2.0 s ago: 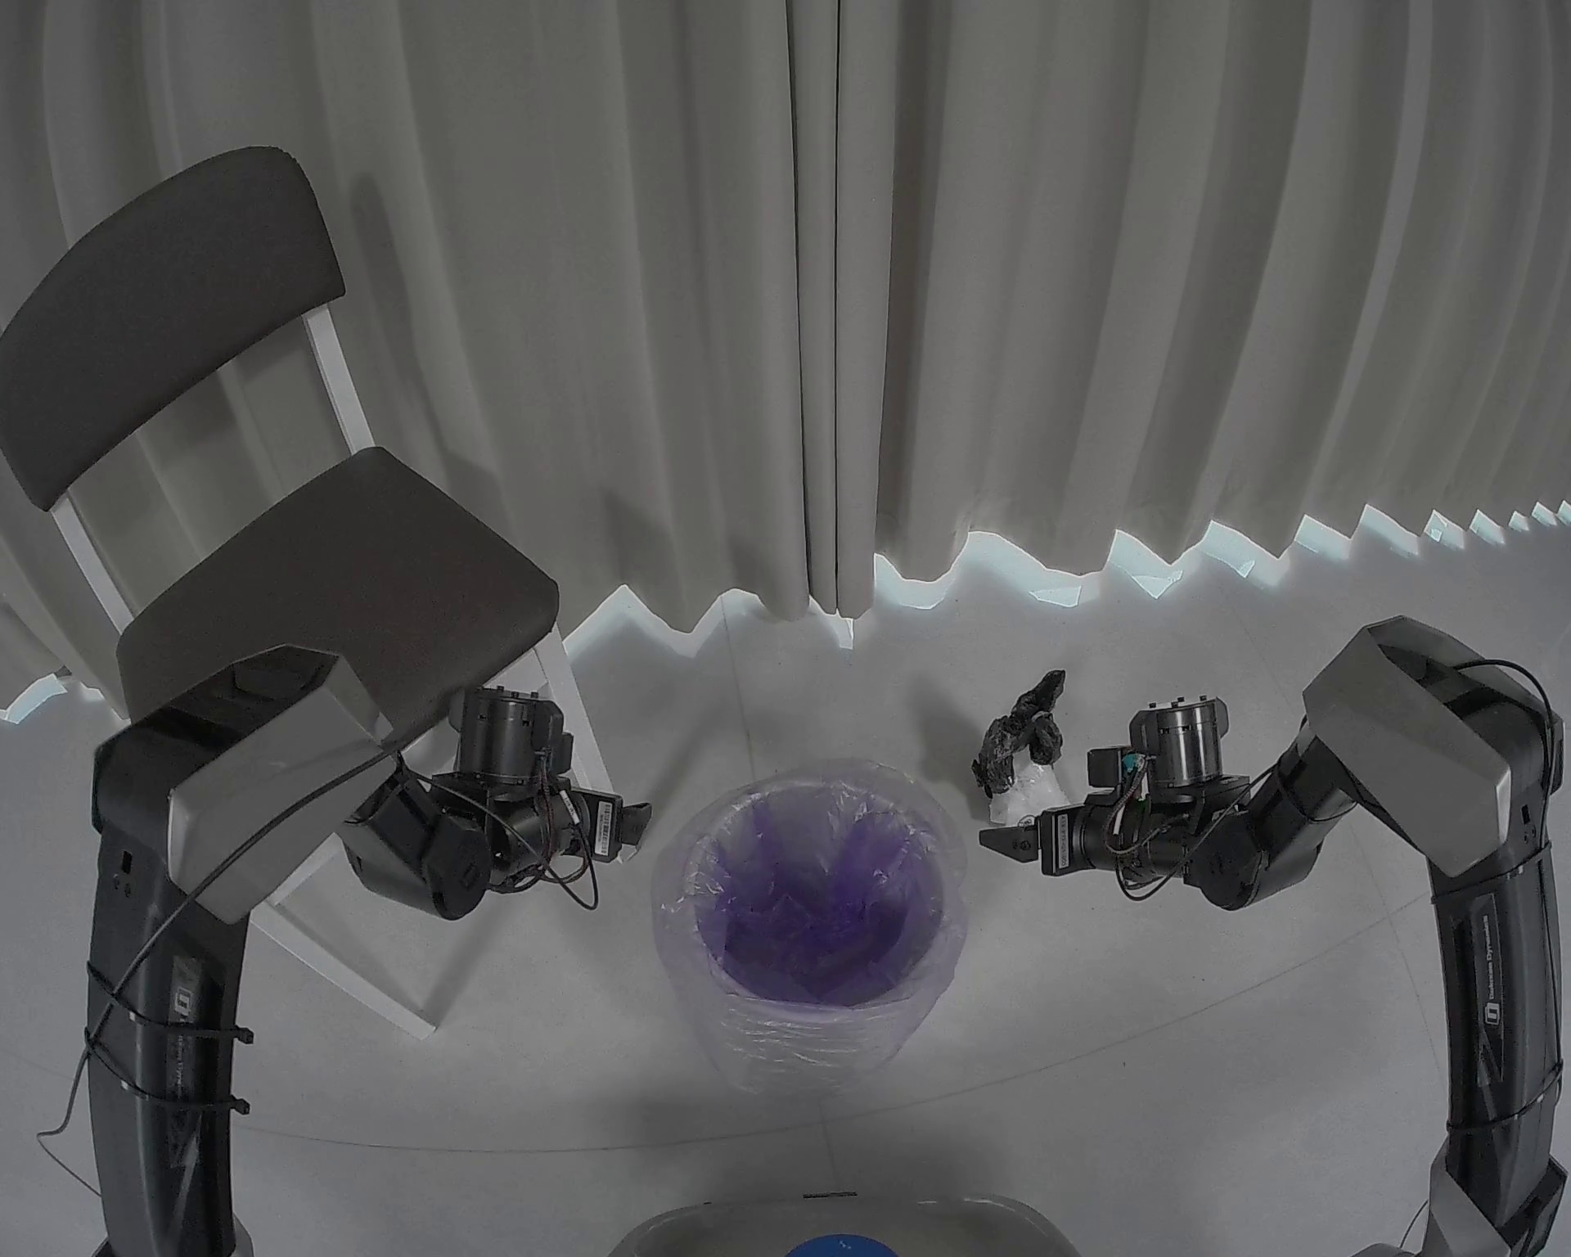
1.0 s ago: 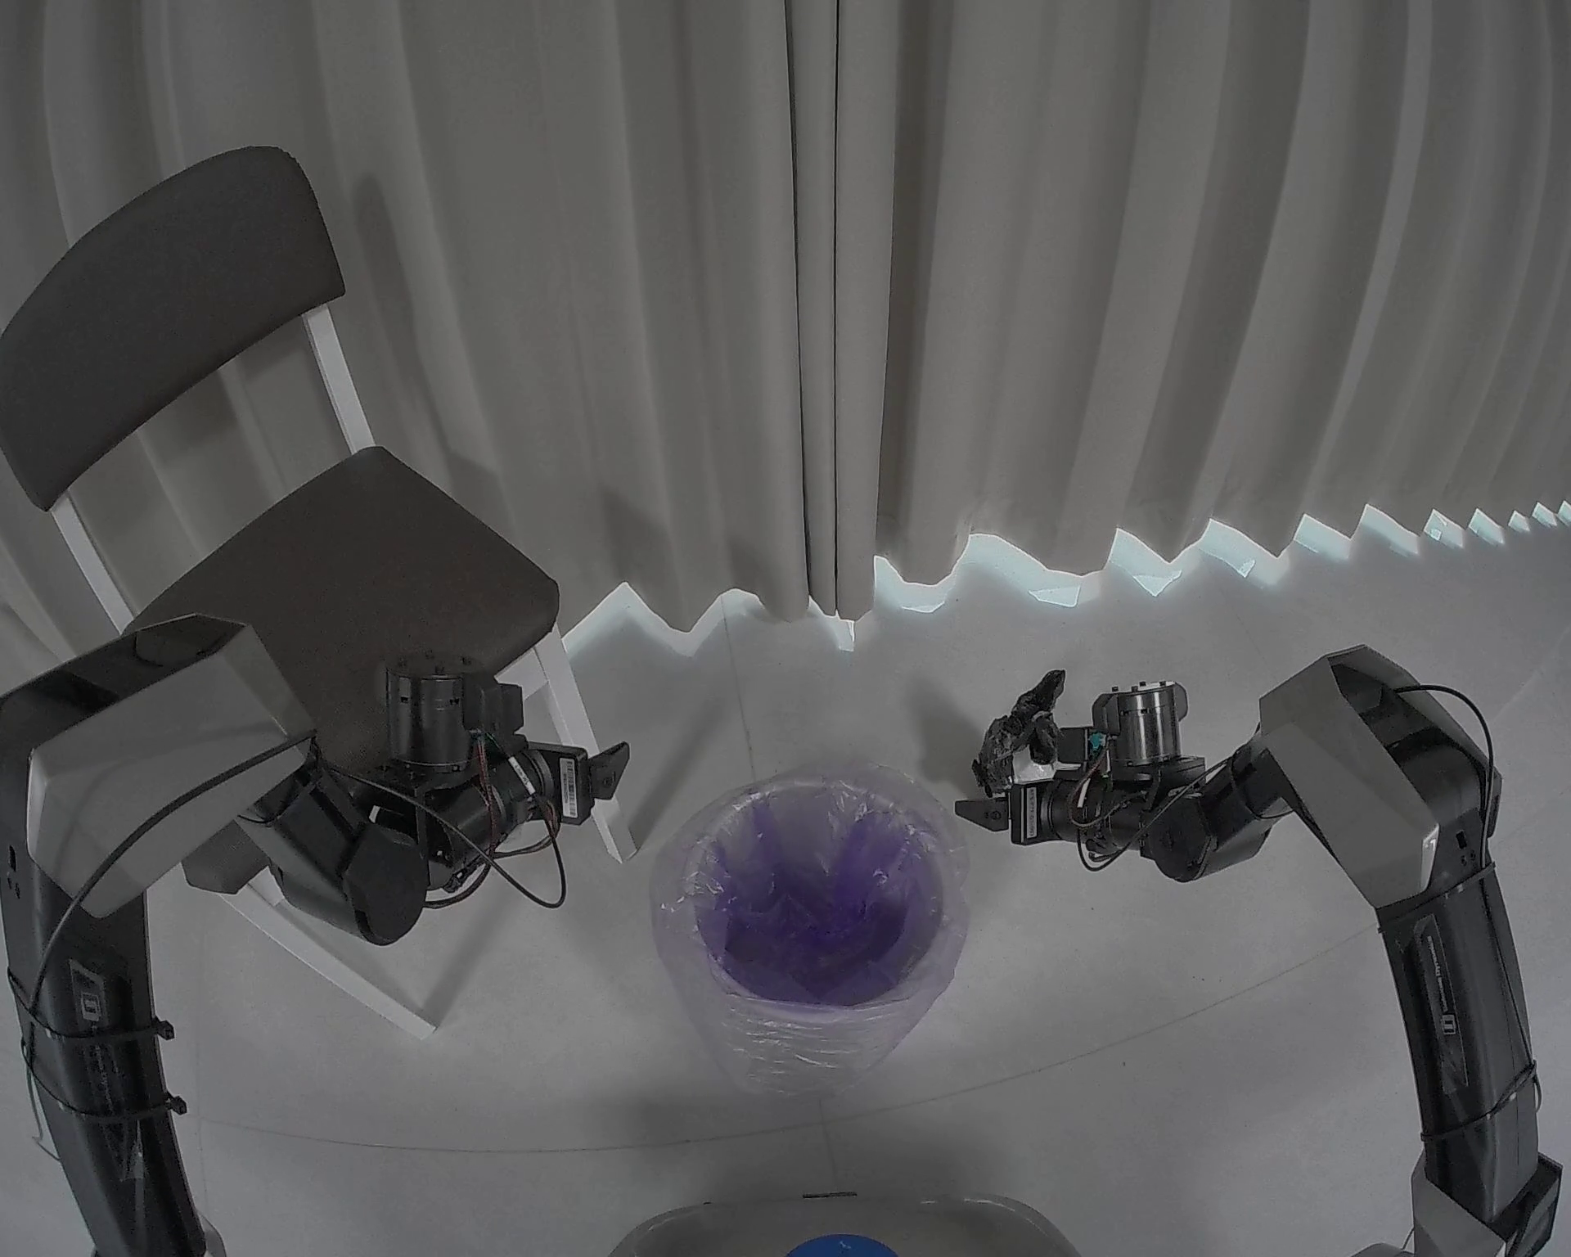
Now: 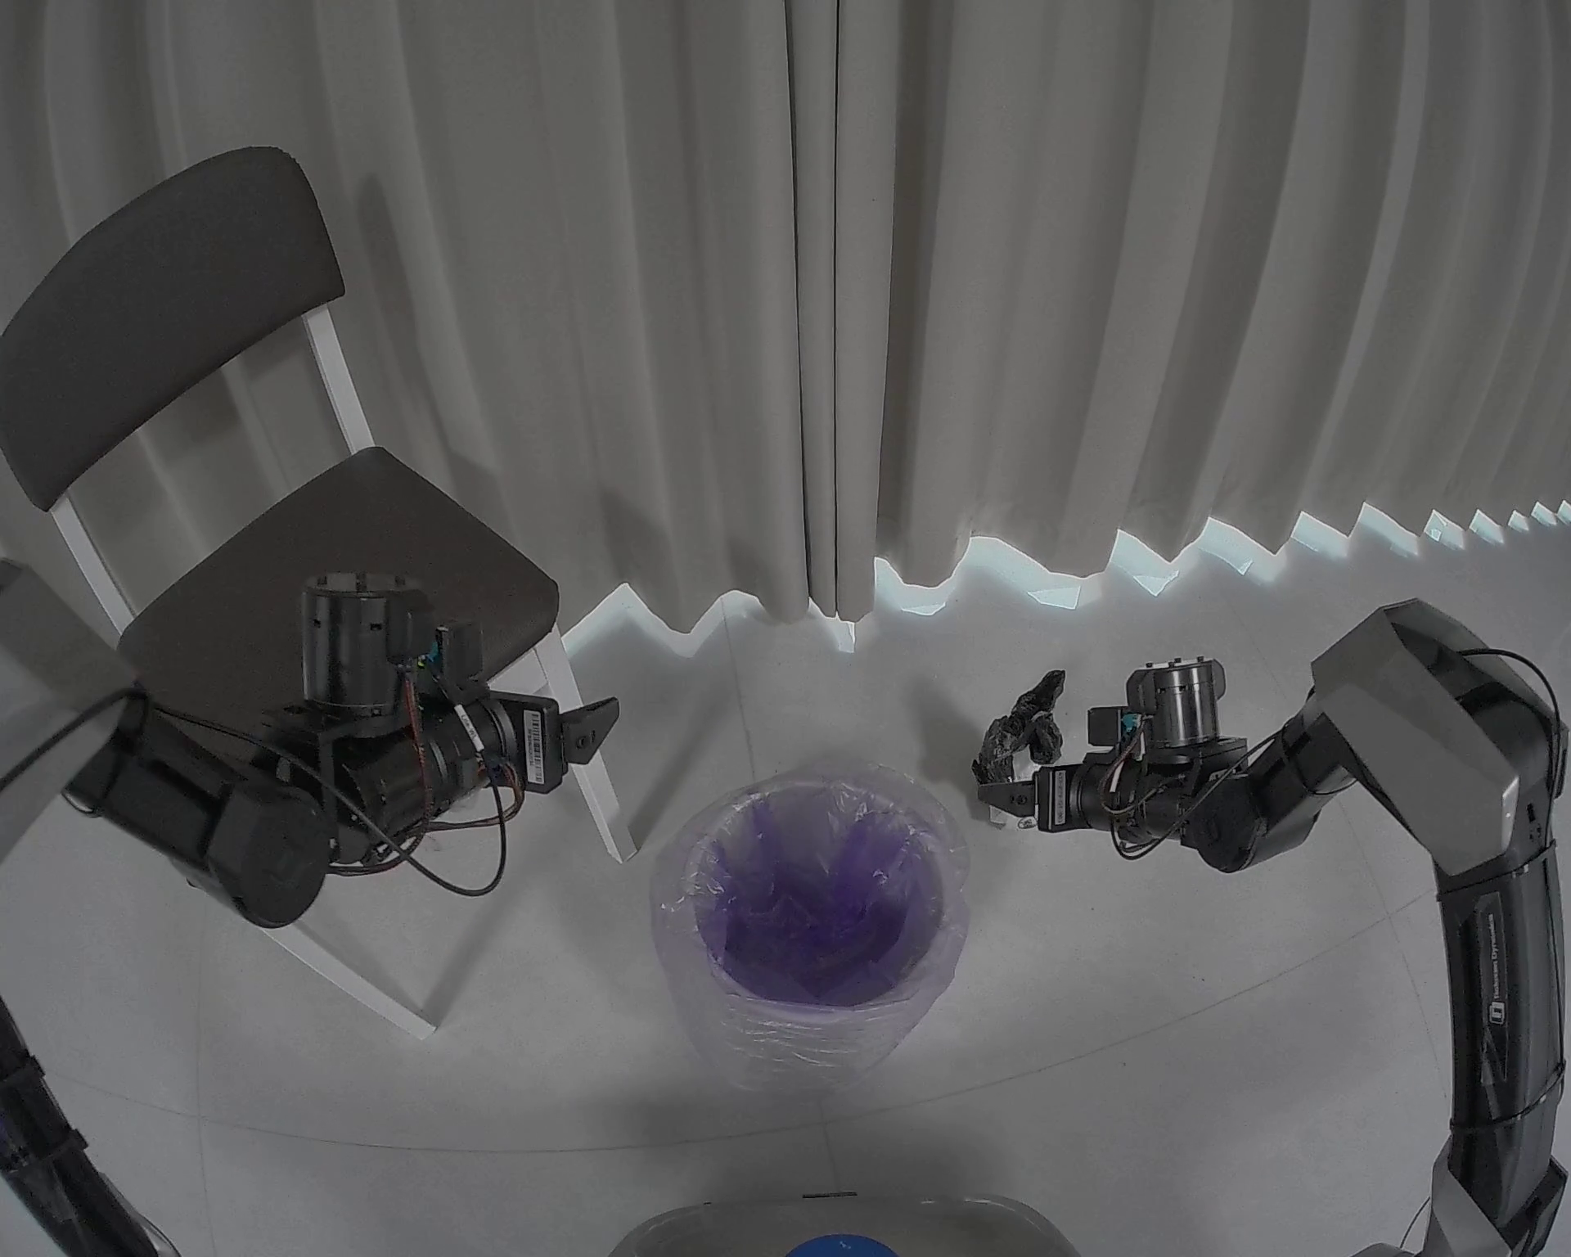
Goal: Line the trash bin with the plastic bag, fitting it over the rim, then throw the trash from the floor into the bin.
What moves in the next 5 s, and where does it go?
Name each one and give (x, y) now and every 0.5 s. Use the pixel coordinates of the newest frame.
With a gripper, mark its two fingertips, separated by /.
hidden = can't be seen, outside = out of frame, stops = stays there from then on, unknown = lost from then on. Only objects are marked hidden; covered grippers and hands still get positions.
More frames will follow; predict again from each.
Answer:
robot's left gripper: (484, 691)/(608, 711) (449, 687)/(586, 710) (449, 687)/(586, 711) (441, 685)/(578, 707) (440, 692)/(577, 716) (439, 691)/(576, 714) (439, 692)/(576, 715) (441, 692)/(578, 715) (434, 689)/(571, 711) (424, 631)/(564, 649) (385, 606)/(529, 619)
robot's right gripper: (985, 793)/(1066, 786) (1004, 770)/(1086, 763) (980, 813)/(1059, 805) (953, 806)/(1032, 799) (945, 824)/(1023, 815) (942, 832)/(1020, 825) (933, 835)/(1011, 828) (933, 848)/(1011, 841) (944, 792)/(1022, 796) (1015, 691)/(1092, 707) (1091, 642)/(1166, 661)

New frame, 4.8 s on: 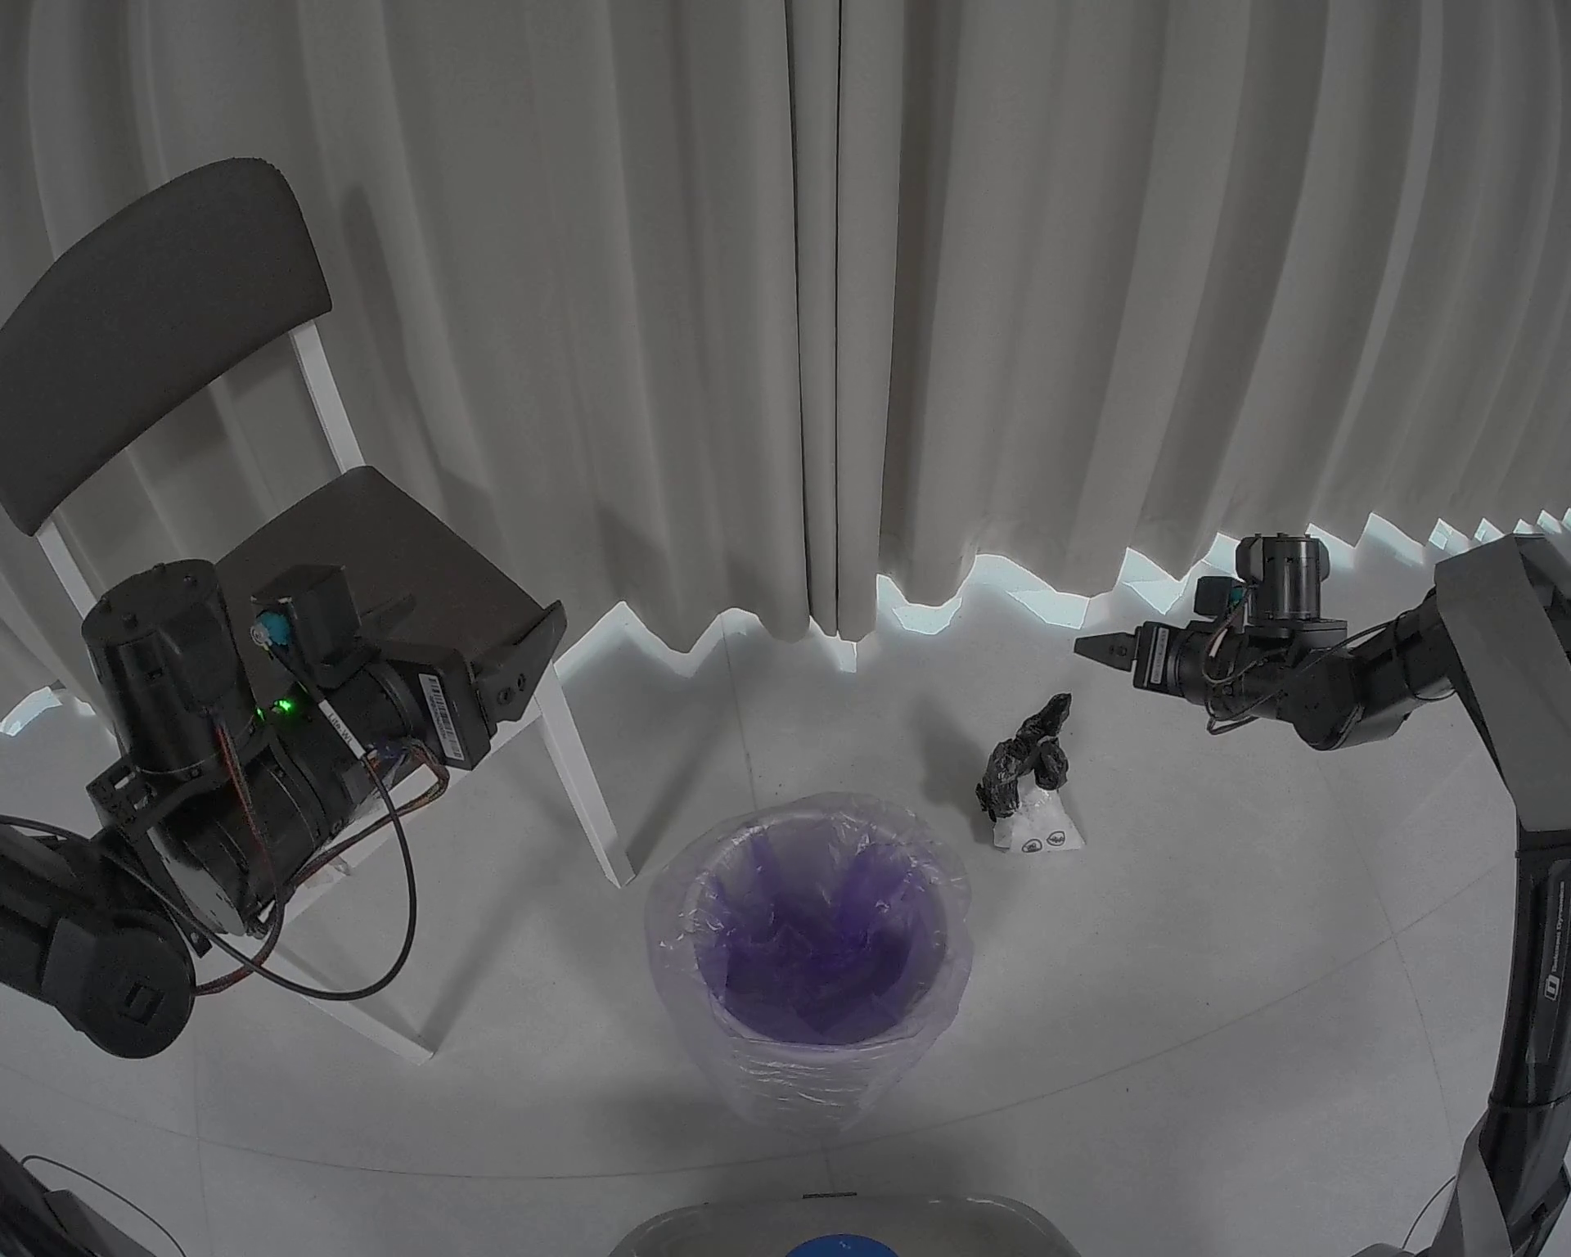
crumpled black and white plastic bag: (1031, 778) (1031, 778) (1037, 812) (1041, 835) (1041, 835) (1041, 835) (1041, 835) (1041, 835) (1041, 810) (1042, 747) (1042, 682)
robot's left gripper: (413, 602)/(556, 618) (381, 647)/(523, 662) (365, 682)/(507, 705) (358, 687)/(498, 710) (357, 696)/(497, 721) (355, 695)/(495, 720) (350, 690)/(490, 714) (346, 695)/(486, 721) (345, 697)/(485, 723) (336, 694)/(475, 721) (313, 683)/(452, 711)
robot's right gripper: (1079, 650)/(1154, 670) (1092, 649)/(1167, 665) (1081, 671)/(1156, 686) (1054, 717)/(1130, 726) (1028, 760)/(1105, 763) (1017, 805)/(1096, 804) (1007, 855)/(1085, 853) (1003, 823)/(1080, 823) (1040, 828)/(1048, 828) (1046, 738)/(1050, 738) (1052, 676)/(1057, 677)

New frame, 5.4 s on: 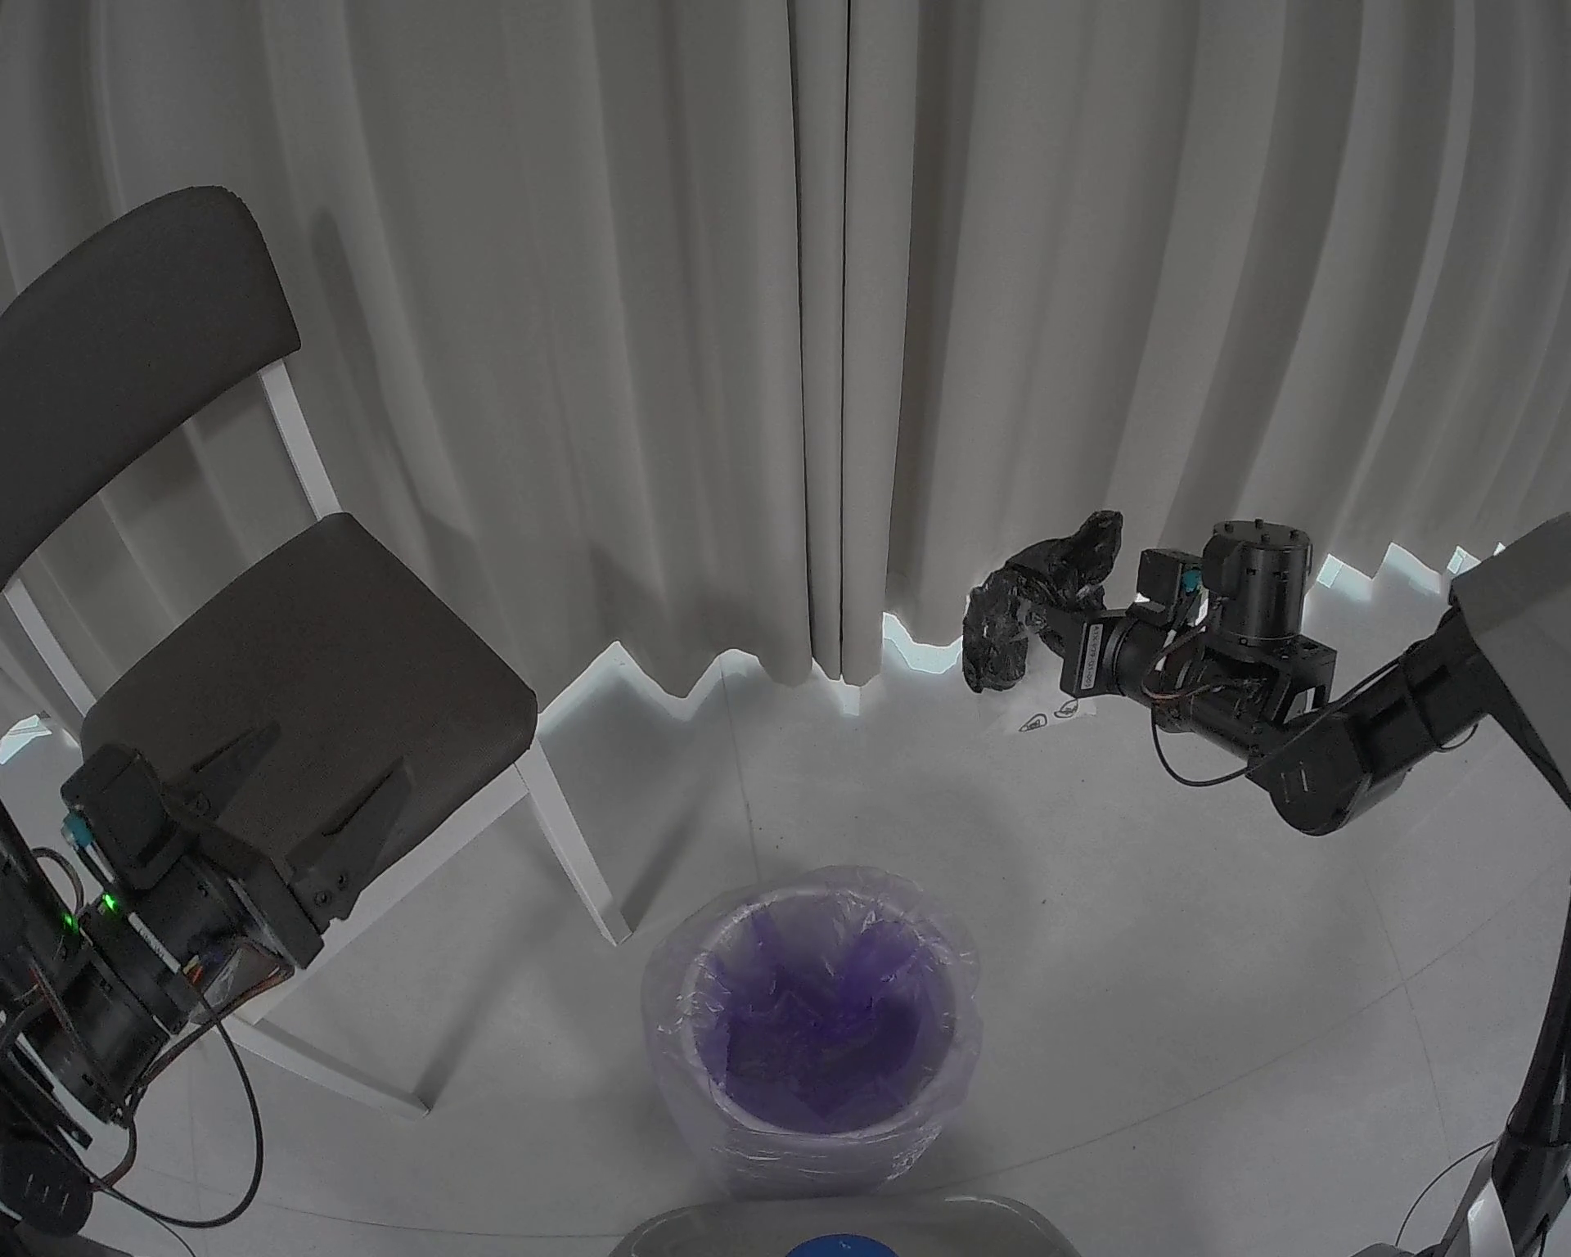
crumpled black and white plastic bag: (1036, 621) (1033, 572) (1004, 597) (948, 645) (879, 714) (829, 771) (809, 812) (792, 857) (782, 879) (777, 888) (777, 910)
robot's left gripper: (277, 744)/(402, 793) (220, 741)/(341, 797) (226, 747)/(345, 811) (235, 754)/(355, 821) (242, 755)/(363, 829) (220, 759)/(321, 890) (240, 780)/(342, 905) stops
robot's right gripper: (1051, 614)/(1056, 614) (1049, 580)/(1055, 579) (1017, 605)/(1023, 604) (961, 661)/(967, 659) (872, 732)/(878, 730) (838, 785)/(844, 782) (821, 819)/(827, 816) (812, 879)/(817, 877) (796, 878)/(801, 877) (789, 888)/(794, 887) (756, 896)/(845, 875)

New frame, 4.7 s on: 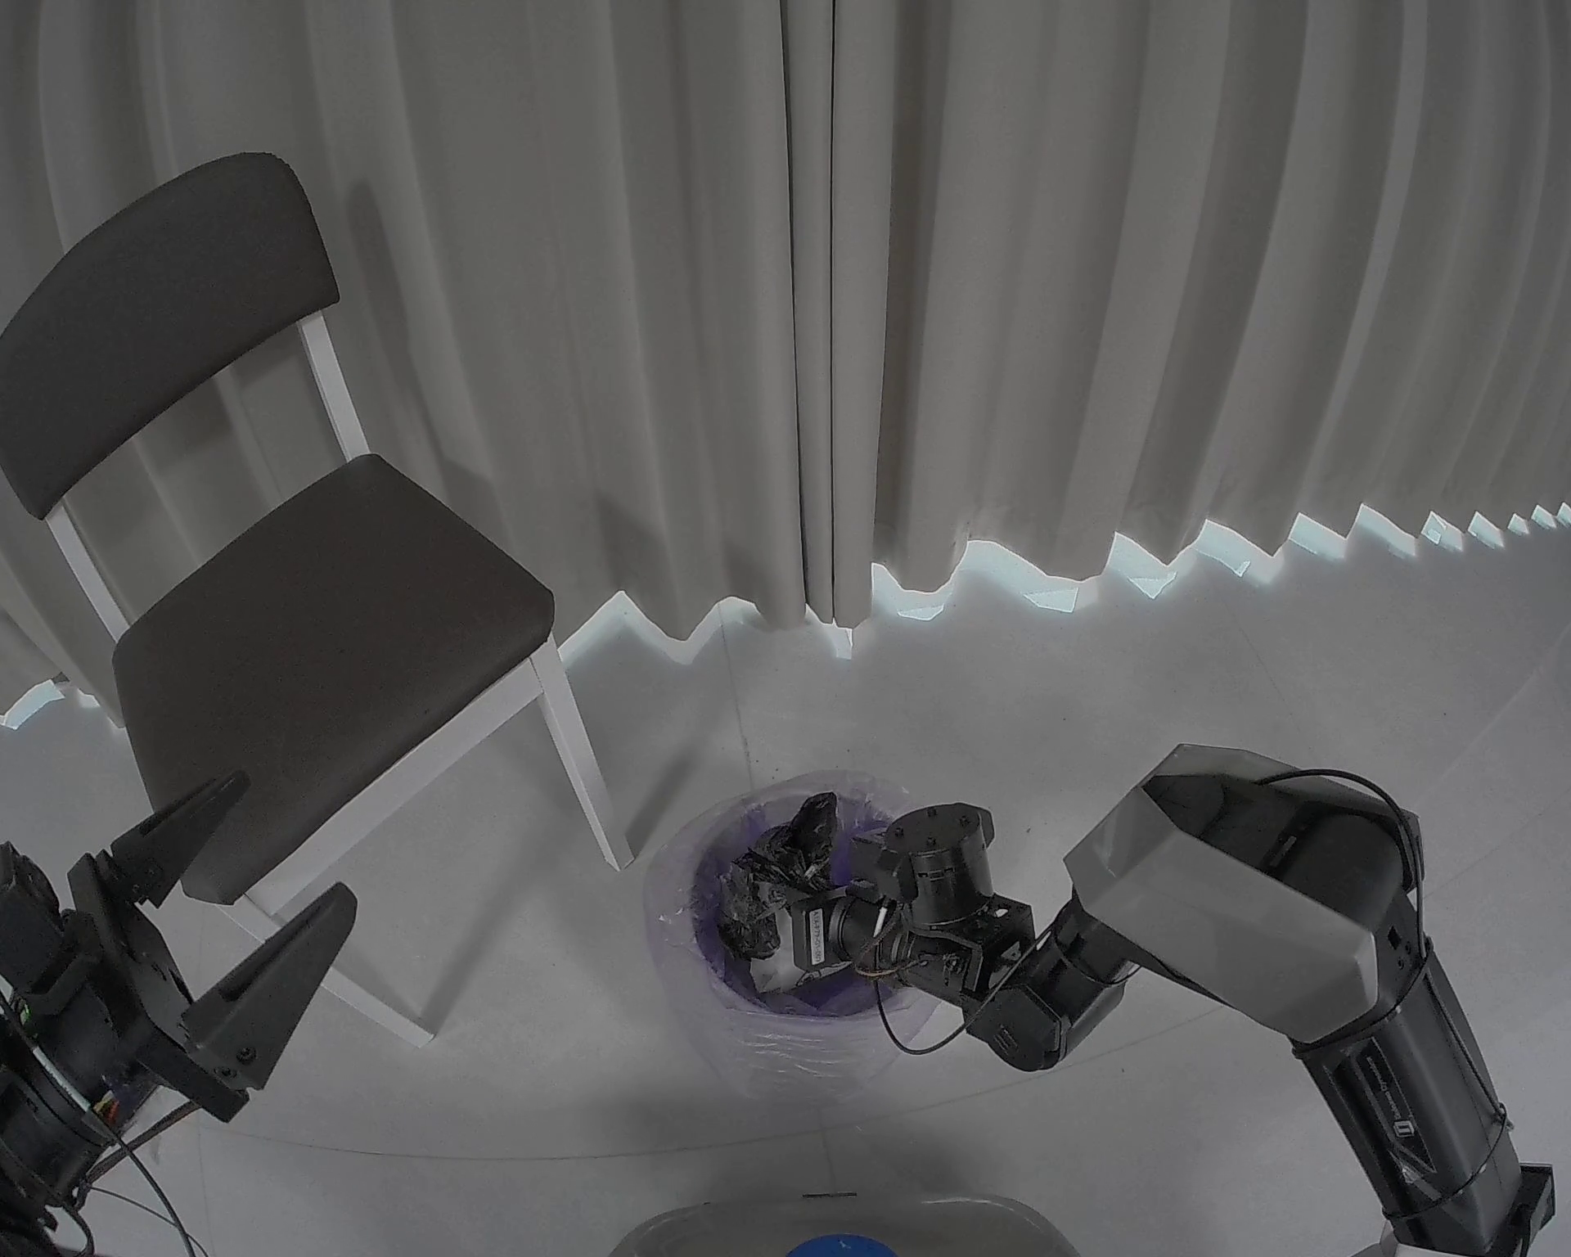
crumpled black and white plastic bag: (778, 894) (777, 924) (776, 940) stops
robot's left gripper: (247, 787)/(350, 912) (246, 787)/(348, 911) (253, 795)/(358, 918) (266, 800)/(388, 873) (281, 721)/(411, 752) (244, 589)/(381, 587) (161, 548)/(297, 539) outside/(66, 521) outside outside (72, 1047)/(184, 1104)
robot's right gripper: (789, 893)/(799, 891) (754, 896)/(852, 873) (775, 852)/(883, 818) (935, 764)/(1037, 722) (1038, 703)/(1144, 663) (1254, 574)/(1368, 562) (1420, 426)/(1532, 452) outside outside stops

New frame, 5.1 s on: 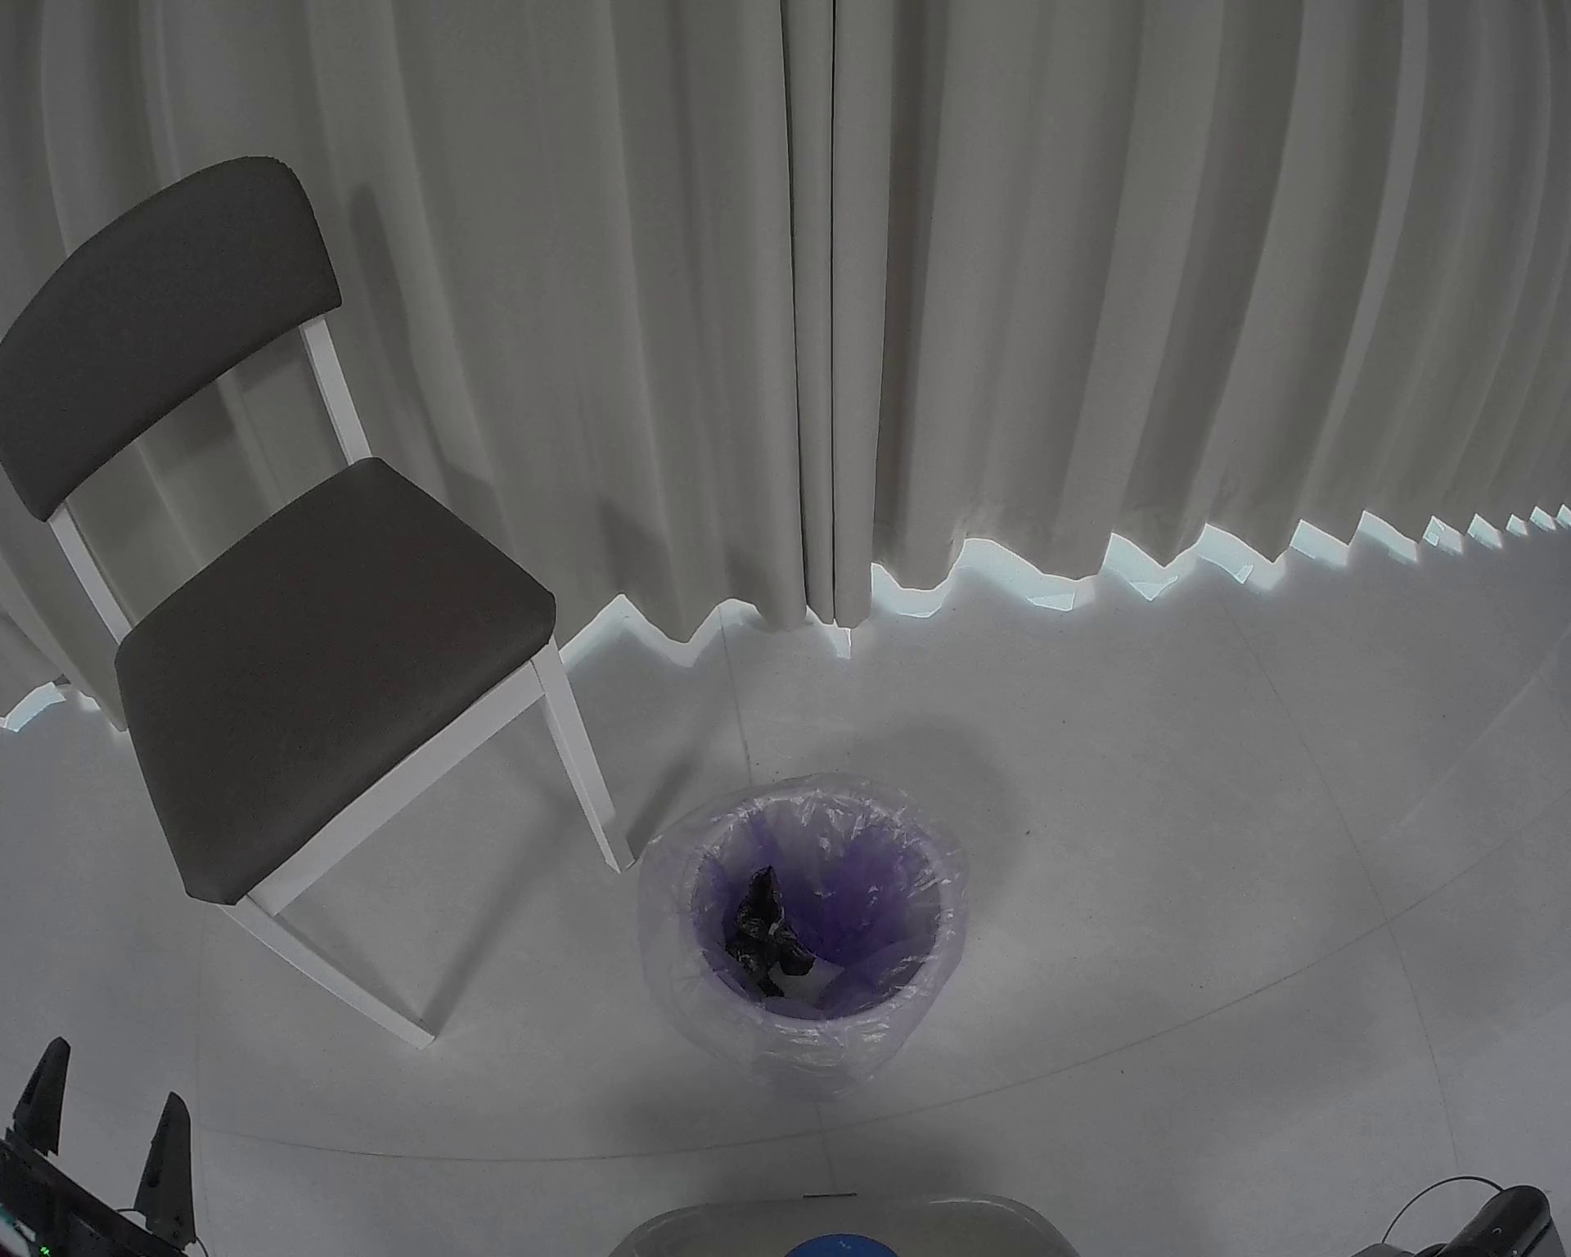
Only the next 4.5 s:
robot's right gripper: outside outside outside (1541, 1018)/outside (1471, 1079)/(1543, 996) (1488, 1048)/(1565, 989) (1473, 1070)/(1553, 991) (1479, 1056)/(1562, 1001) (1466, 1071)/(1553, 1000) (1489, 1045)/(1569, 996)

